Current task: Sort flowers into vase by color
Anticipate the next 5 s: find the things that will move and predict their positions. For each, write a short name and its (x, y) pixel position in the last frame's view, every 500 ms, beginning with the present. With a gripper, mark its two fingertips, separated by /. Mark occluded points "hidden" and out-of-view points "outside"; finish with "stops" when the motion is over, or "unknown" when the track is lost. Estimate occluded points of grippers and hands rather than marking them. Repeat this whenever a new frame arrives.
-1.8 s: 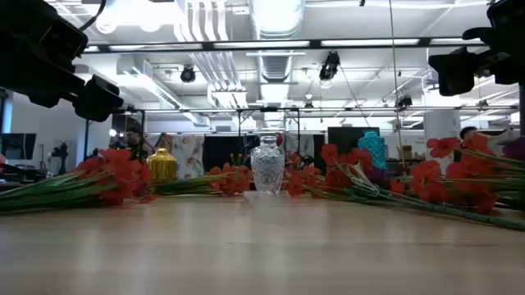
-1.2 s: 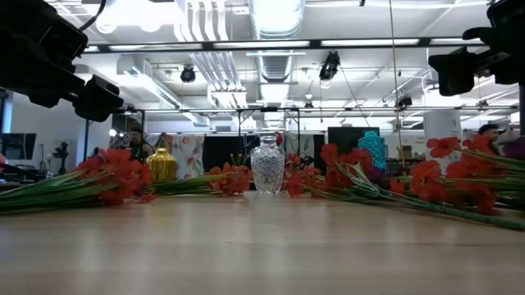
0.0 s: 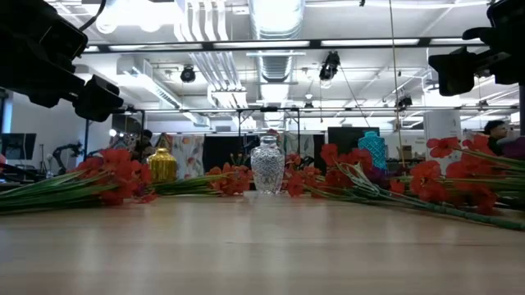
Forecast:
robot's left gripper: (118, 105)/(82, 89) (120, 104)/(82, 93) (146, 35)/(125, 16) (142, 7)/outside outside (150, 100)/(159, 71) (65, 133)/(87, 132) (42, 167)/(61, 174) (37, 180)/(59, 184) (24, 186)/(45, 194) (15, 184)/(36, 193)
robot's right gripper: (480, 55)/(432, 75) (480, 55)/(432, 75) (474, 31)/(430, 65) (429, 40)/(410, 71) (420, 22)/(406, 57) (393, 34)/(387, 61) (387, 32)/(381, 56) (391, 38)/(384, 61) stops

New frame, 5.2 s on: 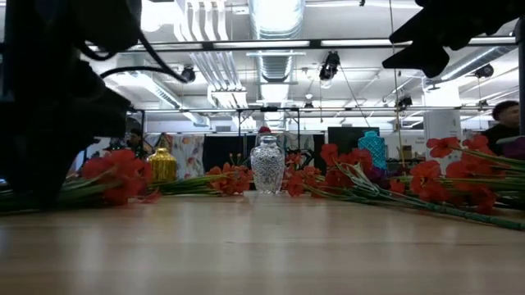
red flower bunch: (92, 183) (94, 182) (103, 157) (162, 71) (251, 18) (268, 29) (265, 46) (262, 57) (259, 68) (255, 80) (252, 89)
robot's left gripper: (19, 197)/(40, 206) (29, 209)/(40, 215) (46, 180)/(46, 180) (180, 66)/(180, 66) outside (272, 25)/(272, 25) (271, 55)/(271, 55) (265, 69)/(265, 69) (266, 73)/(268, 71) (265, 92)/(273, 85) (248, 106)/(260, 97)

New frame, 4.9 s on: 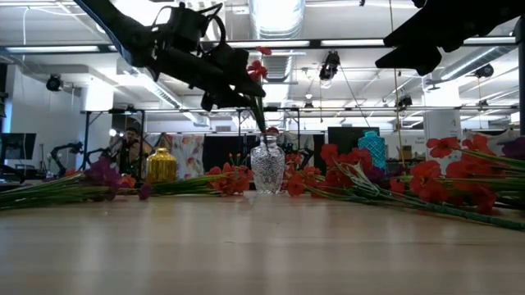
robot's left gripper: (253, 104)/(264, 95) (224, 107)/(236, 97) (194, 94)/(206, 75) (151, 97)/(167, 68) (109, 118)/(132, 88) (72, 145)/(105, 120) (51, 135)/(86, 130) (31, 142)/(59, 148) (5, 140)/(43, 144) outside/(41, 141) outside/(28, 164)
robot's right gripper: (383, 45)/(376, 64) (383, 45)/(376, 64) (383, 45)/(376, 64) (383, 45)/(376, 64) (383, 45)/(376, 64) (383, 46)/(376, 64) (384, 46)/(376, 64) (384, 47)/(376, 63) (376, 19)/(368, 38) stops

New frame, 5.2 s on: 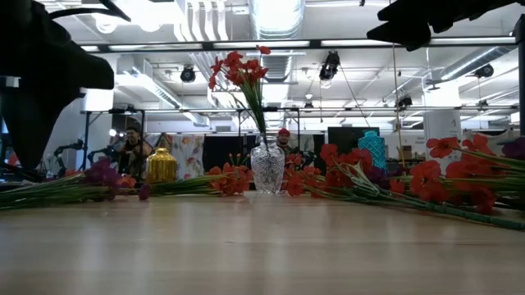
robot's left gripper: outside/(26, 166) outside/(19, 180) outside outside (100, 104)/(85, 79) (109, 127)/(77, 121) (69, 144)/(33, 153) (77, 141)/(47, 152) (94, 136)/(71, 148) (111, 133)/(97, 146) (156, 140)/(146, 154)
robot's right gripper: (377, 19)/(368, 36) (376, 19)/(367, 36) (377, 23)/(370, 43) (370, 5)/(366, 33) (391, 37)/(394, 73) (391, 73)/(403, 98) (416, 85)/(429, 95) (405, 90)/(415, 97) (393, 95)/(400, 100) (389, 92)/(389, 96) (389, 113)/(381, 111)

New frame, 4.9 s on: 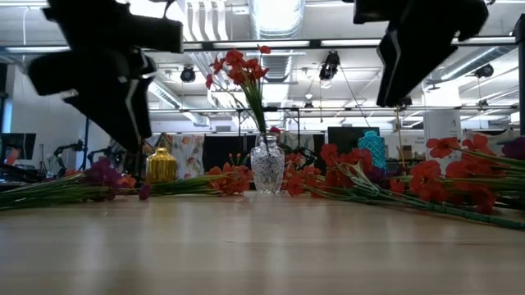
robot's left gripper: (149, 138)/(139, 151) (149, 143)/(140, 156) (152, 132)/(149, 138) (168, 136)/(170, 142) (156, 127)/(158, 131) stops
robot's right gripper: (387, 105)/(380, 105) (373, 105)/(367, 107) (352, 91)/(347, 97) (348, 70)/(336, 74) (364, 53)/(361, 70) (374, 45)/(387, 80) (390, 82)/(408, 103) outside outside outside outside

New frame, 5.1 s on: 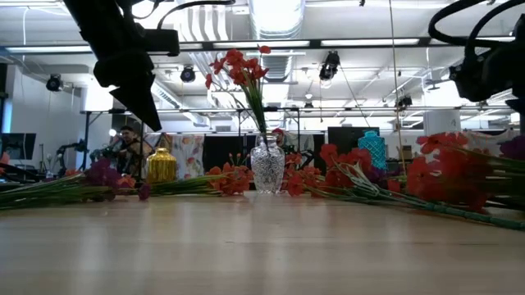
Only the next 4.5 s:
red flower bunch: (468, 172) (445, 136) (428, 161) (427, 166) (426, 172) (425, 177) stops
purple flower bunch: (514, 157) (514, 166) (514, 166) (512, 169) (510, 172) (508, 170) (505, 146) (502, 123) (433, 40) (381, 25)
robot's left gripper: (157, 125)/(158, 130) (157, 125)/(158, 130) (157, 125)/(158, 130) (157, 125)/(158, 130) (157, 125)/(158, 130) (157, 125)/(158, 130) (157, 125)/(159, 129) (158, 124)/(160, 129) (164, 123)/(167, 125) (171, 118)/(181, 115)
robot's right gripper: outside (500, 133)/(501, 133) (460, 130)/(468, 136) outside outside outside outside outside (412, 24)/(412, 25) (384, 8)/(385, 8)

